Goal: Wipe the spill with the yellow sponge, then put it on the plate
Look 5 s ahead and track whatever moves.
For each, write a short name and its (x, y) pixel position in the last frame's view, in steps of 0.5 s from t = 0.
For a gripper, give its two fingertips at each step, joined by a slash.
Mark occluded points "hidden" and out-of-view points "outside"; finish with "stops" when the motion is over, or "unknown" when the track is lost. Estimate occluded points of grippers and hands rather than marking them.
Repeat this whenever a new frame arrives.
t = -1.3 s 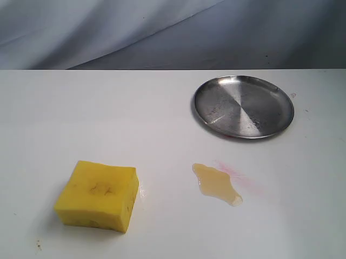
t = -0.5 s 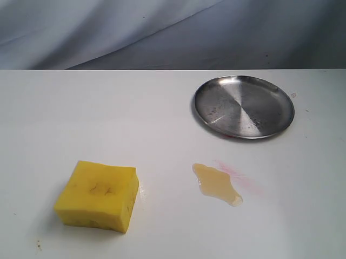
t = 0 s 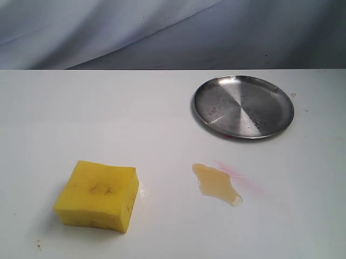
yellow sponge: (98, 196) (98, 196) (99, 196) (99, 196) (157, 183) (215, 170) (270, 177) (271, 186) (238, 186) (200, 184) (178, 182)
robot's right gripper: outside (174, 106)/(174, 106) (118, 159)/(119, 158) (96, 197)/(121, 185) (111, 182)/(122, 176) (197, 161)/(207, 155) (281, 178)/(291, 176) (266, 191)/(274, 189) (225, 166)/(231, 164) (161, 168)/(167, 165) (242, 196)/(248, 193)

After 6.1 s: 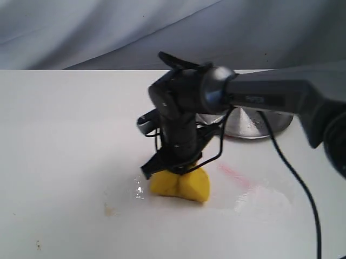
yellow sponge: (181, 176) (125, 211) (240, 200) (307, 186) (187, 183) (151, 196) (229, 199) (304, 180) (265, 88) (256, 84) (259, 97)
robot's right gripper: (181, 175)/(186, 171) (125, 211)/(131, 206) (236, 201)/(241, 197) (306, 188)/(313, 186) (175, 165)/(181, 163) (134, 196)/(139, 190) (228, 196)/(233, 191) (305, 187)/(312, 184) (266, 74)/(272, 72) (243, 81)/(263, 78) (261, 70)/(270, 69)

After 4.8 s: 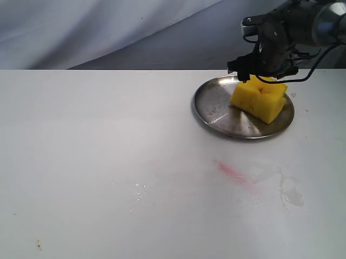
robot's right gripper: (242, 80)/(273, 77) (279, 93)/(279, 93) (328, 102)/(328, 102) outside outside outside stops

